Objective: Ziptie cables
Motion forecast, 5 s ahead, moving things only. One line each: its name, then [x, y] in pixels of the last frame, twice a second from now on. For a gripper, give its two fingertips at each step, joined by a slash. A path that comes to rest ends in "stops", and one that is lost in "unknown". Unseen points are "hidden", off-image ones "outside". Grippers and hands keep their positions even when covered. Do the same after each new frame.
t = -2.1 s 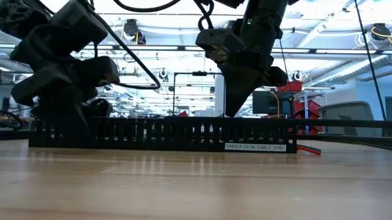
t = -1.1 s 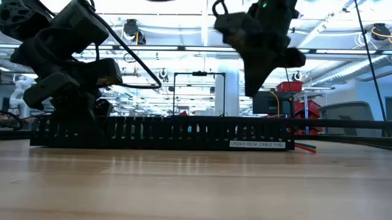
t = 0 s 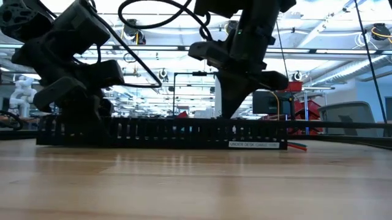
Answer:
black slotted cable duct: [162, 133] [160, 133] [165, 131] [168, 132] [166, 133] [162, 134] [159, 134] [159, 134] [159, 134] [157, 134] [153, 133]
long black duct cover: [279, 123] [278, 123] [282, 123] [288, 123] [289, 123] [288, 122] [287, 122] [277, 123] [243, 122] [201, 122] [191, 121]
black zip tie: [47, 123] [45, 124] [48, 121] [50, 122] [46, 124] [39, 124] [35, 123] [35, 123] [35, 123] [33, 123] [29, 123]
robot's left gripper: [118, 144]/[110, 144] [119, 143]/[111, 143] [120, 143]/[112, 142] [129, 135]/[120, 135] [114, 152]/[102, 155] [101, 156]/[84, 160] [101, 156]/[85, 160] [101, 156]/[85, 160] [103, 155]/[87, 159] stops
robot's right gripper: [226, 120]/[226, 120] [199, 127]/[199, 127] [165, 142]/[165, 142] [216, 93]/[216, 93] [343, 93]/[343, 93] outside outside outside [350, 135]/[350, 135] [316, 137]/[316, 137] [306, 139]/[306, 139]

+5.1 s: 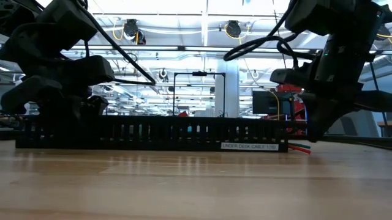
black slotted cable duct: [153, 133] [163, 134] [167, 134] [165, 134] [162, 134] [162, 134] [167, 131] [167, 128] [164, 131] [168, 134] [169, 134]
long black duct cover: [189, 121] [207, 120] [214, 120] [213, 120] [211, 120] [210, 120] [213, 117] [208, 115] [202, 117] [205, 119] [206, 119]
red cable: [173, 134] [186, 135] [190, 136] [189, 136] [187, 136] [186, 136] [191, 133] [189, 130] [185, 133] [192, 136] [192, 136]
green cable: [173, 132] [184, 132] [189, 133] [187, 133] [185, 133] [184, 133] [189, 130] [187, 128] [183, 130] [189, 133] [189, 133]
black zip tie: [29, 123] [36, 124] [39, 124] [36, 124] [32, 124] [31, 124] [36, 119] [38, 115] [32, 120] [28, 123] [29, 124]
robot's left gripper: [104, 155]/[88, 159] [110, 151]/[95, 153] [110, 150]/[92, 153] [102, 155]/[83, 159] [107, 152]/[88, 155] [107, 152]/[89, 155] [109, 150]/[92, 153] [117, 145]/[107, 142] [122, 137]/[110, 124] [150, 97]/[143, 67] [58, 86]/[45, 53]
robot's right gripper: [306, 142]/[306, 142] [323, 109]/[323, 109] [371, 127]/[371, 127] [315, 131]/[315, 131] [365, 126]/[365, 126] outside [306, 104]/[306, 104] [305, 95]/[305, 95] [304, 95]/[304, 95] [303, 95]/[303, 95] [291, 96]/[291, 96]

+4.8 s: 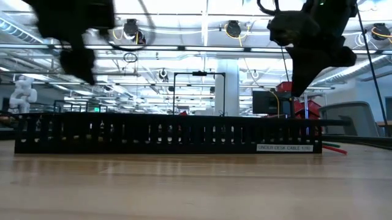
black slotted cable duct: [168, 134] [170, 134] [175, 134] [176, 134] [179, 134] [181, 134] [196, 135] [211, 135] [221, 135] [225, 135] [221, 135]
long black duct cover: [205, 119] [206, 119] [209, 120] [211, 120] [212, 120] [214, 120] [228, 120] [240, 120] [247, 120] [251, 120] [251, 120]
red cable: [192, 136] [194, 136] [197, 136] [199, 136] [201, 136] [204, 136] [219, 136] [233, 136] [241, 136] stops
green cable: [189, 133] [190, 133] [194, 133] [196, 133] [198, 133] [200, 133] [215, 133] [229, 133] [238, 133] stops
black zip tie: [28, 123] [31, 124] [37, 124] [38, 126] [39, 129] [40, 131] [56, 132] [71, 131] [81, 130] [84, 129] [78, 128]
robot's left gripper: [93, 83]/[84, 48] [52, 122]/[37, 111] [75, 97]/[59, 91] [73, 114]/[56, 115] [69, 128]/[50, 129] [68, 141]/[49, 142] [85, 137]/[68, 135] [104, 140]/[94, 134] [120, 151]/[113, 146] [121, 150]/[117, 147] [89, 165]/[74, 167]
robot's right gripper: [295, 96]/[295, 96] [291, 97]/[291, 97] [291, 97]/[291, 97] [291, 97]/[291, 97] [291, 97]/[291, 97] [291, 97]/[291, 97] [291, 97]/[291, 97] [292, 97]/[292, 97] [285, 95]/[285, 95] [272, 91]/[272, 91] [344, 101]/[344, 101]

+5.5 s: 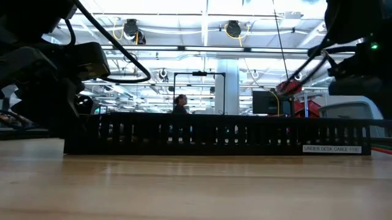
black slotted cable duct: [217, 135] [214, 135] [213, 135] [209, 135] [208, 135] [206, 135] [209, 135] [214, 135] [204, 136] [200, 136] [199, 136]
long black duct cover: [252, 119] [236, 119] [225, 118] [215, 118] [215, 118] [213, 118] [215, 118] [219, 118] [210, 118] [207, 118] [206, 118]
red cable: [242, 137] [239, 137] [237, 137] [232, 137] [231, 137] [228, 137] [231, 137] [233, 136] [223, 137] [219, 137] [218, 137]
green cable: [238, 134] [235, 134] [233, 134] [227, 134] [226, 134] [225, 134] [227, 134] [230, 134] [220, 134] [216, 134] [215, 134]
black zip tie: [72, 128] [66, 129] [68, 132] [65, 126] [55, 121] [54, 118] [58, 115] [64, 115] [51, 122] [46, 122] [45, 122]
robot's left gripper: [88, 166]/[73, 166] [86, 167]/[70, 167] [86, 167]/[70, 168] [87, 167]/[70, 169] [86, 167]/[69, 169] [86, 166]/[68, 167] [86, 166]/[68, 167] [90, 165]/[73, 161] [69, 148]/[47, 131] [49, 143]/[30, 136] [100, 79]/[102, 61]
robot's right gripper: outside [373, 135]/[373, 135] [364, 133]/[364, 133] [347, 131]/[347, 131] [341, 131]/[341, 131] [380, 115]/[380, 115] [270, 92]/[270, 92] [286, 107]/[286, 107] [288, 109]/[288, 109] [284, 112]/[284, 112] [246, 73]/[246, 73]

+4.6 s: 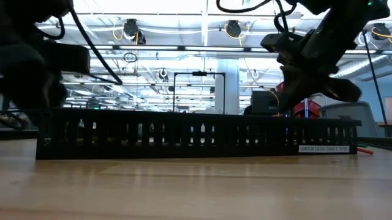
black slotted cable duct: [199, 136] [199, 136] [199, 136] [202, 136] [223, 135] [228, 134] [228, 134] [225, 134] [221, 134] stops
long black duct cover: [206, 118] [206, 118] [206, 118] [209, 118] [230, 121] [235, 122] [234, 122] [232, 121] [228, 121] stops
red cable: [218, 137] [218, 137] [218, 137] [221, 137] [240, 136] [244, 136] [243, 136] [241, 136] [238, 136] stops
green cable: [215, 134] [215, 134] [215, 134] [217, 134] [238, 133] [242, 133] [242, 133] [239, 133] [236, 133] stops
black zip tie: [45, 122] [45, 122] [45, 122] [52, 123] [95, 126] [105, 126] [104, 126] [98, 126] [92, 125] stops
robot's left gripper: [57, 135]/[45, 131] [103, 74]/[105, 55] [107, 75]/[111, 65] [107, 76]/[109, 66] [103, 78]/[104, 71] [101, 80]/[100, 76] [101, 79]/[102, 75] [101, 79]/[102, 75] [102, 79]/[101, 76] [102, 79]/[101, 76] [81, 92]/[71, 86]
robot's right gripper: [279, 112]/[279, 112] [254, 51]/[254, 51] [277, 121]/[277, 121] [188, 115]/[188, 115] [190, 125]/[190, 125] [246, 83]/[246, 83] [186, 113]/[186, 113] [156, 124]/[156, 124] [155, 119]/[155, 119] [155, 120]/[155, 120] [157, 92]/[157, 92]

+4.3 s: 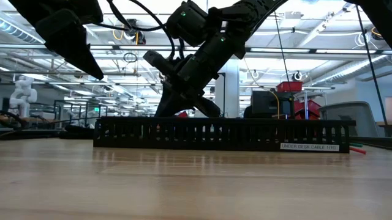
black zip tie: [91, 125] [90, 125] [89, 125] [87, 125] [83, 124] [80, 124] stops
robot's left gripper: [102, 79]/[101, 76] [100, 80]/[99, 76] [83, 103]/[68, 96] [95, 129]/[77, 123] [94, 129]/[72, 116] [105, 99]/[88, 80] [104, 120]/[86, 112] [94, 136]/[73, 134] [92, 143]/[76, 142] [97, 145]/[82, 145] [100, 155]/[84, 158]
robot's right gripper: [156, 120]/[156, 120] [153, 116]/[153, 116] [178, 64]/[178, 64] [192, 48]/[192, 48] [199, 54]/[199, 54] [200, 54]/[200, 54] [204, 58]/[204, 58] stops

